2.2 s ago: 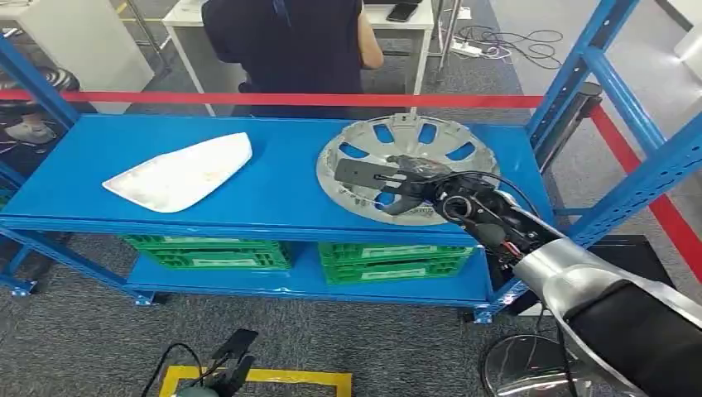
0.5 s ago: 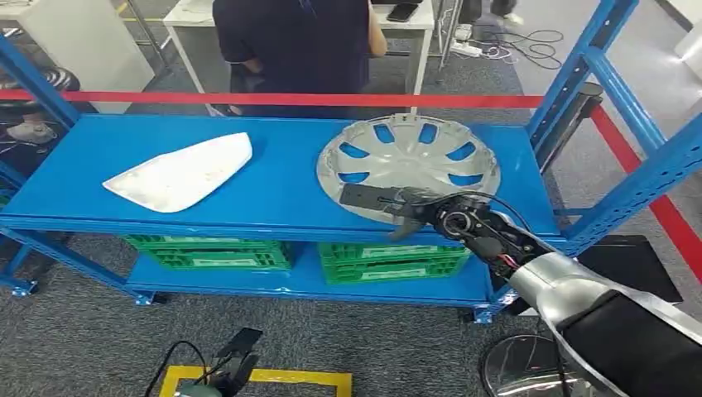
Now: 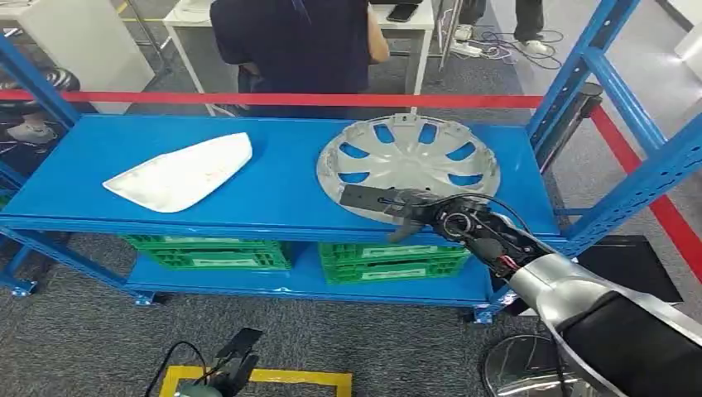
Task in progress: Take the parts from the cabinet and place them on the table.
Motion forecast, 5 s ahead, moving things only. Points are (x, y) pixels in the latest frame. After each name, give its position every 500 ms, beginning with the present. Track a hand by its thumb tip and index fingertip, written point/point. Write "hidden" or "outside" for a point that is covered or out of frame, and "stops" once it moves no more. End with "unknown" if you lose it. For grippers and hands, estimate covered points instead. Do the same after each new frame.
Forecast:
silver plastic hubcap: (408, 169) (408, 169) (408, 169) (407, 169) (412, 171) (431, 178) (455, 184) (455, 185) (446, 177) (419, 153) (390, 138)
right robot hand: (389, 239)/(388, 198) (406, 229)/(414, 183) (420, 232)/(426, 189) (418, 232)/(424, 190) (415, 230)/(422, 193) (411, 223)/(418, 198) (409, 223)/(418, 198) (409, 222)/(418, 198) (401, 207)/(414, 186) (386, 173)/(400, 157) (377, 153)/(391, 135)

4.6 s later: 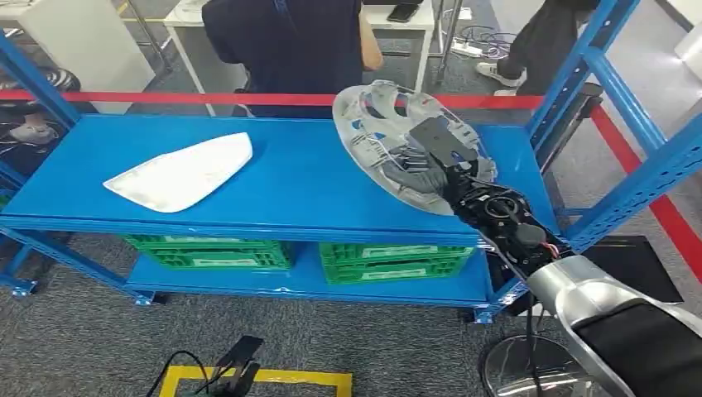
silver plastic hubcap: (414, 148) (384, 136) (329, 120) (313, 88) (315, 66) (331, 68) (324, 66) (304, 68) (269, 87) (232, 115) (224, 129)
right robot hand: (383, 167)/(397, 151) (375, 149)/(389, 130) (360, 129)/(376, 114) (361, 114)/(379, 97) (372, 103)/(387, 87) (378, 110)/(396, 93) (372, 117)/(391, 96) (361, 126)/(380, 104) (354, 144)/(370, 118) (356, 158)/(367, 130) (355, 167)/(362, 138)
left robot hand: (258, 364)/(233, 370) (257, 364)/(233, 370) (256, 365)/(231, 371) (254, 366)/(230, 371) (252, 364)/(229, 369) (249, 352)/(227, 360) (247, 341)/(225, 353) stops

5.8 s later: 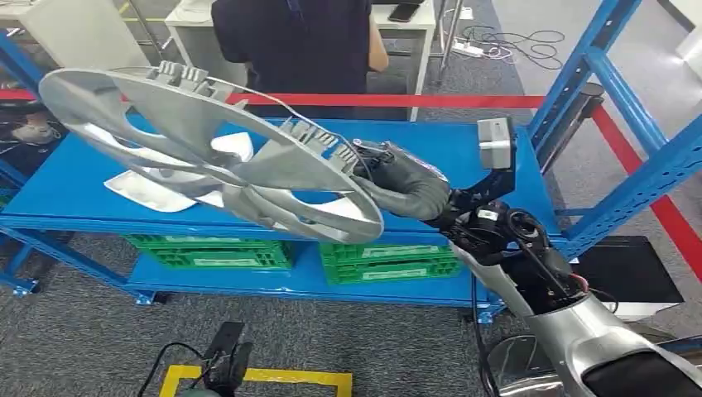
silver plastic hubcap: (212, 152) (211, 154) (211, 156) (212, 155) (212, 154) (212, 155) (218, 154) (229, 149) stops
left robot hand: (249, 343)/(227, 354) (259, 353)/(231, 352) (270, 362)/(236, 350) (270, 365)/(235, 351) (271, 365)/(236, 351) (274, 367)/(240, 353) (275, 367)/(241, 353) (275, 368)/(242, 355) (272, 369)/(239, 356) (269, 369)/(236, 357) (266, 370)/(233, 358)

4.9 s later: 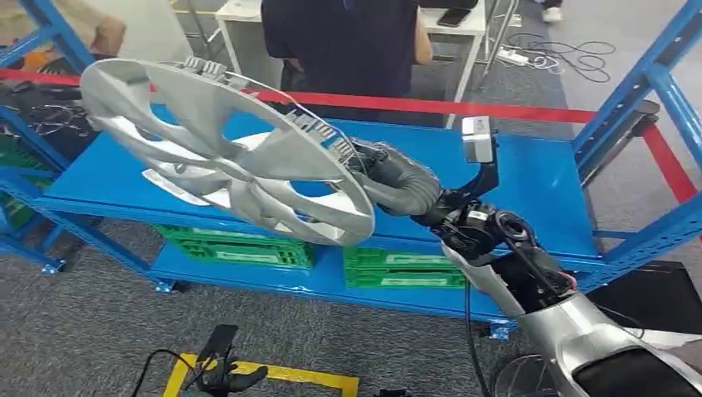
silver plastic hubcap: (227, 150) (241, 147) (255, 144) (251, 138) (273, 139) (268, 135) (278, 133) (276, 132) (280, 127) (297, 122) (312, 128)
right robot hand: (351, 175)/(352, 148) (361, 174)/(362, 148) (370, 172)/(372, 147) (364, 170)/(367, 145) (385, 172)/(386, 147) (382, 168)/(384, 144) (392, 168)/(395, 145) (390, 166)/(393, 143) (388, 163)/(392, 137) (396, 161)/(401, 134) (404, 164)/(409, 141)
left robot hand: (267, 370)/(234, 358) (263, 373)/(231, 361) (260, 376)/(228, 364) (253, 382)/(222, 371) (259, 377)/(226, 366) (258, 383)/(226, 372) (262, 382)/(230, 371) (263, 383)/(231, 373) (258, 386)/(225, 376) (247, 388)/(214, 379) (227, 389)/(196, 381)

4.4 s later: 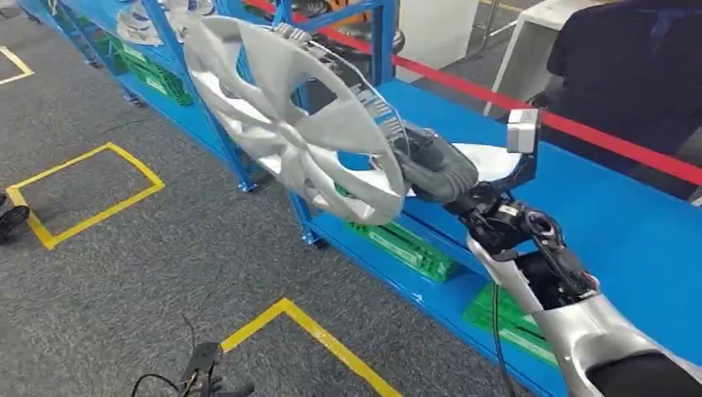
silver plastic hubcap: (294, 121) (310, 128) (317, 126) (324, 123) (325, 123) (330, 123) (346, 125) (333, 128) (340, 128) (329, 127) (320, 123)
right robot hand: (395, 160)/(399, 133) (401, 163)/(407, 140) (412, 166)/(418, 141) (423, 168)/(429, 143) (425, 167)/(431, 143) (429, 167)/(435, 143) (442, 169)/(449, 147) (433, 171)/(440, 149) (440, 172)/(447, 152) (428, 172)/(436, 150) (423, 169)/(431, 148)
left robot hand: (252, 387)/(218, 378) (227, 389)/(195, 382) (229, 387)/(197, 381) (231, 385)/(200, 379) (239, 385)/(205, 378) (246, 385)/(210, 377) (250, 384)/(217, 376) (251, 379)/(218, 374) (253, 380)/(220, 373) stops

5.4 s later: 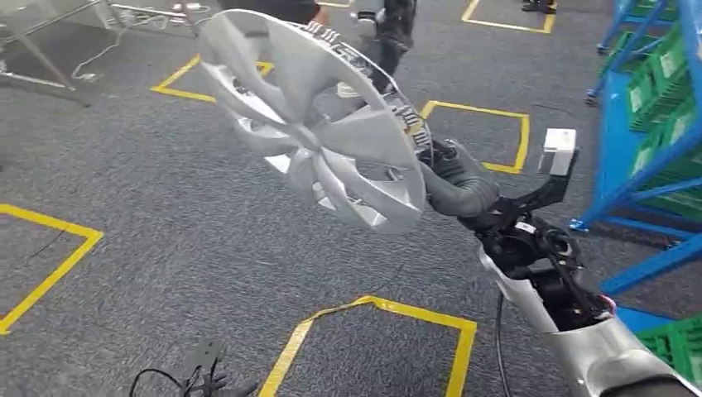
silver plastic hubcap: (314, 120) (324, 123) (311, 124) (326, 123) (324, 133) (321, 143) (319, 154) (315, 139) (309, 110) (311, 103) (321, 110)
right robot hand: (419, 167)/(427, 147) (431, 170)/(438, 147) (415, 168)/(423, 147) (431, 171)/(439, 150) (417, 174)/(426, 153) (403, 176)/(412, 156) (388, 179)/(399, 159) (389, 173)/(400, 152) (396, 150)/(407, 128) stops
left robot hand: (257, 385)/(223, 377) (257, 385)/(223, 376) (254, 388)/(220, 381) (257, 385)/(224, 377) (257, 389)/(224, 381) (258, 393)/(224, 384) (259, 395)/(225, 387) (265, 395)/(231, 386) (266, 395)/(232, 385) (265, 392)/(231, 383) (265, 389)/(233, 381)

